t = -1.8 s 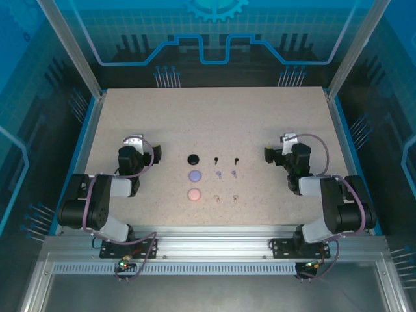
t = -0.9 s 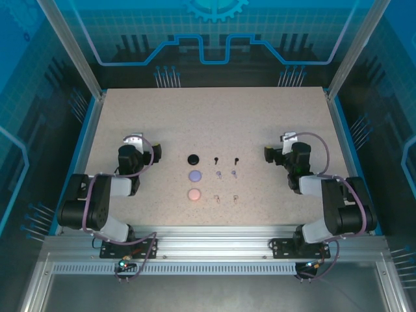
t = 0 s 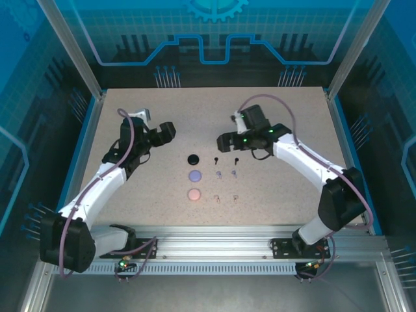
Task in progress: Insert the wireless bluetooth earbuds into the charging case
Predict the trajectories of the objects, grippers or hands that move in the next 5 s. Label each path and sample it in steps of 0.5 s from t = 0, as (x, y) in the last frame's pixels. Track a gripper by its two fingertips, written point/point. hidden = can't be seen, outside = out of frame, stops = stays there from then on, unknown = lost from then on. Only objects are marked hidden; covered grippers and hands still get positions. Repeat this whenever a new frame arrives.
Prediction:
black round charging case: (193, 159) (193, 159) (193, 159) (193, 159) (193, 159) (193, 159) (192, 159) (198, 134) (200, 124) stops
robot's left gripper: (150, 133)/(170, 127) (146, 149)/(164, 138) (136, 150)/(153, 136) (134, 152)/(149, 136) (135, 152)/(149, 136) (137, 153)/(150, 136) (142, 151)/(155, 135) (167, 147)/(175, 135) (183, 142)/(192, 135) (183, 137)/(196, 132) (187, 135)/(197, 132)
robot's right gripper: (221, 145)/(240, 142) (194, 189)/(213, 183) (185, 165)/(204, 163) (184, 158)/(202, 156) (184, 159)/(199, 157) (188, 160)/(199, 159) (188, 158)/(197, 157) (197, 123)/(206, 126) (196, 123)/(204, 126) stops

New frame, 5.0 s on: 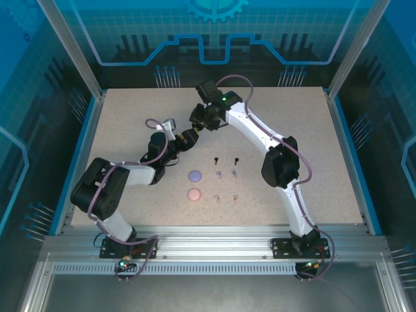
black round charging case: (198, 125) (198, 125) (198, 126) (199, 125) (204, 124) (210, 120) stops
robot's left gripper: (188, 135)/(197, 131) (190, 134)/(197, 130) (194, 132)/(199, 129) (196, 129)/(198, 128) (201, 130)/(202, 129) (208, 123)/(210, 123) stops
robot's right gripper: (194, 122)/(202, 126) (194, 124)/(202, 128) (194, 124)/(202, 128) (193, 122)/(203, 127) (200, 107)/(216, 116) (218, 114)/(229, 117) (218, 118)/(225, 117) (212, 122)/(218, 121) (218, 124)/(224, 124) (222, 125)/(226, 124) (219, 124)/(222, 123)

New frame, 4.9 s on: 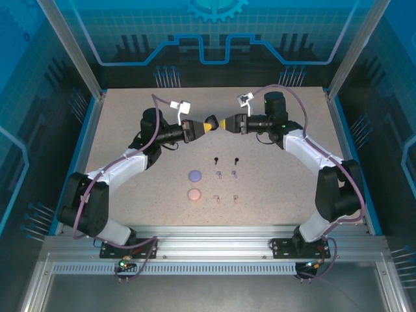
black round charging case: (211, 123) (211, 123) (211, 122) (214, 119) (218, 116) (216, 116) (210, 119) (209, 121) (210, 122) (206, 122) (195, 123)
robot's left gripper: (208, 126)/(210, 127) (209, 126)/(210, 126) (209, 126)/(210, 126) (207, 126)/(212, 128) (198, 113)/(207, 118) (203, 116)/(210, 122) (207, 125)/(212, 130) (208, 126)/(211, 129) (209, 127)/(210, 129) (206, 128)/(207, 130) (195, 129)/(197, 131)
robot's right gripper: (220, 124)/(224, 124) (217, 124)/(220, 123) (215, 124)/(216, 124) (217, 123)/(217, 123) (223, 115)/(223, 115) (223, 116)/(223, 116) (215, 118)/(215, 118) (214, 120)/(214, 120) (214, 120)/(214, 120) (217, 119)/(226, 113) (217, 134)/(229, 132)

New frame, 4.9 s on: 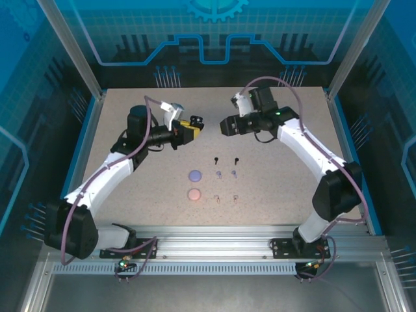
black round charging case: (196, 123) (187, 122) (180, 121) (180, 122) (180, 122) (181, 123) (182, 123) (186, 124) (196, 126) (208, 127) (209, 127)
robot's left gripper: (196, 128)/(199, 131) (186, 128)/(189, 131) (181, 126)/(185, 128) (181, 127)/(185, 129) (182, 126)/(185, 128) (182, 127)/(186, 129) (184, 127)/(187, 129) (187, 127)/(190, 130) (199, 134)/(202, 138) (209, 130)/(212, 135) (210, 130)/(213, 135)
robot's right gripper: (221, 129)/(232, 126) (212, 158)/(224, 156) (211, 159)/(221, 158) (212, 160)/(220, 159) (211, 161)/(218, 160) (212, 161)/(218, 161) (213, 160)/(215, 160) (221, 136)/(224, 136) (222, 113)/(225, 112) (214, 118)/(216, 117) (209, 125)/(212, 123)

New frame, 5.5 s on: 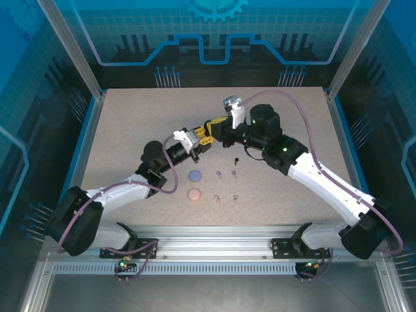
robot's right gripper: (209, 125)/(212, 124) (209, 127)/(210, 126) (203, 133)/(212, 127) (227, 110)/(243, 106) (230, 143)/(243, 144) (232, 159)/(242, 160) (232, 159)/(240, 159) (233, 160)/(240, 160) (235, 160)/(239, 160) (237, 150)/(240, 151) (238, 117)/(241, 117)

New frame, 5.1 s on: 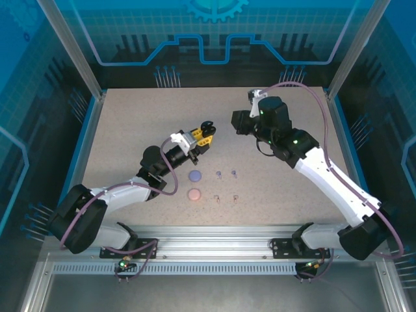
black round charging case: (208, 129) (208, 129) (207, 129) (208, 130) (208, 130) (209, 131) (209, 131) (209, 130) (211, 132) (214, 134) (216, 136)
robot's left gripper: (208, 132)/(212, 136) (208, 132)/(212, 136) (208, 132)/(212, 136) (208, 132)/(212, 136) (209, 133)/(212, 137) (209, 134)/(212, 138) (210, 134)/(213, 138) (210, 134)/(213, 138) (212, 135)/(215, 139) (213, 135)/(216, 140) (217, 138)/(219, 142)
robot's right gripper: (234, 115)/(237, 115) (215, 122)/(218, 120) (209, 124)/(212, 122) (209, 124)/(211, 122) (208, 123)/(210, 122) (211, 125)/(213, 124) (211, 127)/(212, 126) (208, 125)/(219, 120) (209, 107)/(218, 104) (207, 119)/(208, 119) (216, 129)/(217, 129)

